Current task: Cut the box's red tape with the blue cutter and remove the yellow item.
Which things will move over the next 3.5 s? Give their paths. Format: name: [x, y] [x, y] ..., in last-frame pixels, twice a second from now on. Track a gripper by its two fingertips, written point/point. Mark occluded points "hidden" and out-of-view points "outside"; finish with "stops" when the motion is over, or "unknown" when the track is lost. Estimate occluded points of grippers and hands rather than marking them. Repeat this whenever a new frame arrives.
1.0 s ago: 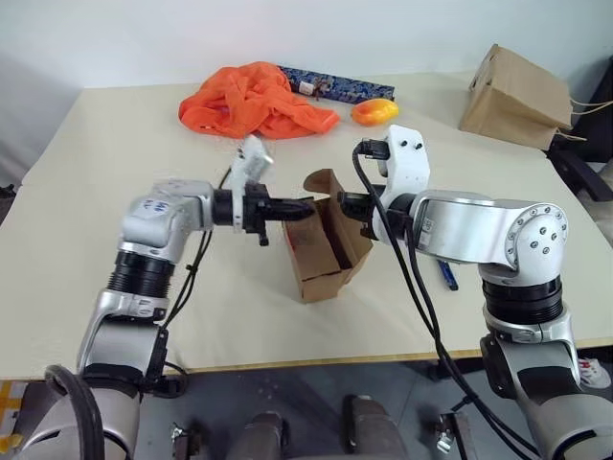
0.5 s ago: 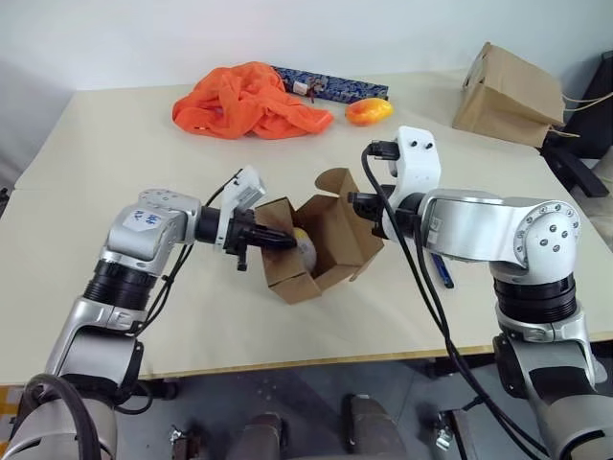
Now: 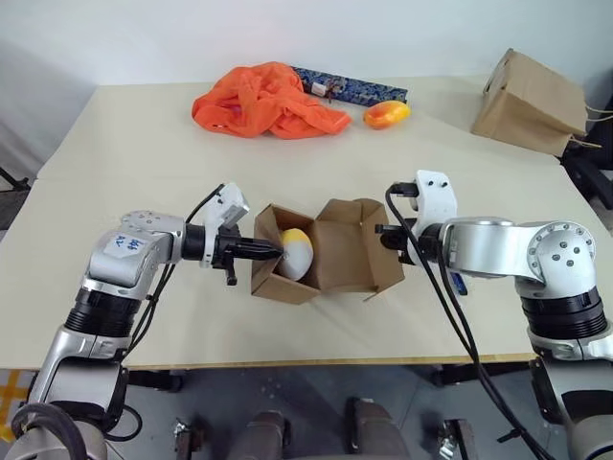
brown cardboard box with red tape: [328, 251] [339, 253] [356, 249] [369, 246] stops
yellow and white egg-shaped item: [295, 254] [307, 257] [315, 258] [322, 259] [319, 258] [273, 254] [194, 247] [136, 246]
left gripper: [284, 253]/[281, 249] [280, 270]/[277, 266] [285, 249]/[275, 231] [306, 241]/[293, 209] [318, 260]/[312, 234] [277, 254]/[264, 235] [200, 247]/[176, 228] [140, 229]/[102, 211]
right gripper: [379, 240]/[376, 231] [379, 243]/[376, 237] [407, 242]/[423, 223] [432, 249]/[463, 216] [433, 262]/[464, 221] [435, 253]/[460, 210] [435, 238]/[449, 190] [435, 224]/[440, 173]

